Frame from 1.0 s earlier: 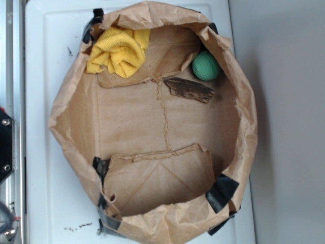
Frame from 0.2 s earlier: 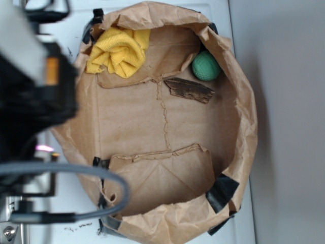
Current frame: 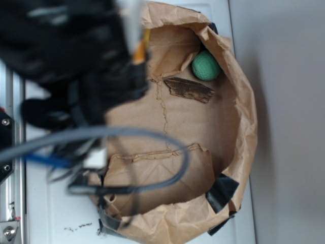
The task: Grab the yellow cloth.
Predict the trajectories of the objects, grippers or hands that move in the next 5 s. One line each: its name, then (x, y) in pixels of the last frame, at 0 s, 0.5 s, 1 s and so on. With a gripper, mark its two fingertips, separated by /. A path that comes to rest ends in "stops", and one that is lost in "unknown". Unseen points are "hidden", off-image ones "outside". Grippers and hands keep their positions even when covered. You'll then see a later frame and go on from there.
black robot gripper: (91, 79)/(140, 86) (123, 68)/(169, 76) (127, 58)/(168, 66) (127, 52)/(164, 60) (128, 49)/(164, 57) (133, 55)/(168, 62) (149, 87)/(187, 91) (147, 87)/(186, 91) (147, 87)/(186, 91) (135, 67)/(173, 71) (121, 55)/(157, 59)

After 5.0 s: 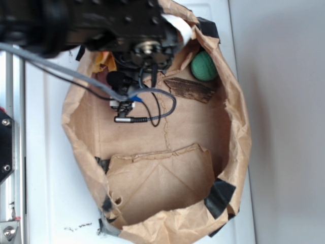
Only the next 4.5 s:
yellow cloth: (118, 50) (123, 54) (123, 57) (121, 59) (120, 59) (118, 56) stops
black robot gripper: (121, 55)/(157, 59) (137, 57)/(169, 62) (139, 54)/(171, 59) (135, 50)/(167, 55) (132, 50)/(164, 55) (117, 50)/(150, 56) (110, 48)/(142, 54) (111, 53)/(142, 58) (112, 52)/(143, 57) (113, 49)/(142, 54)

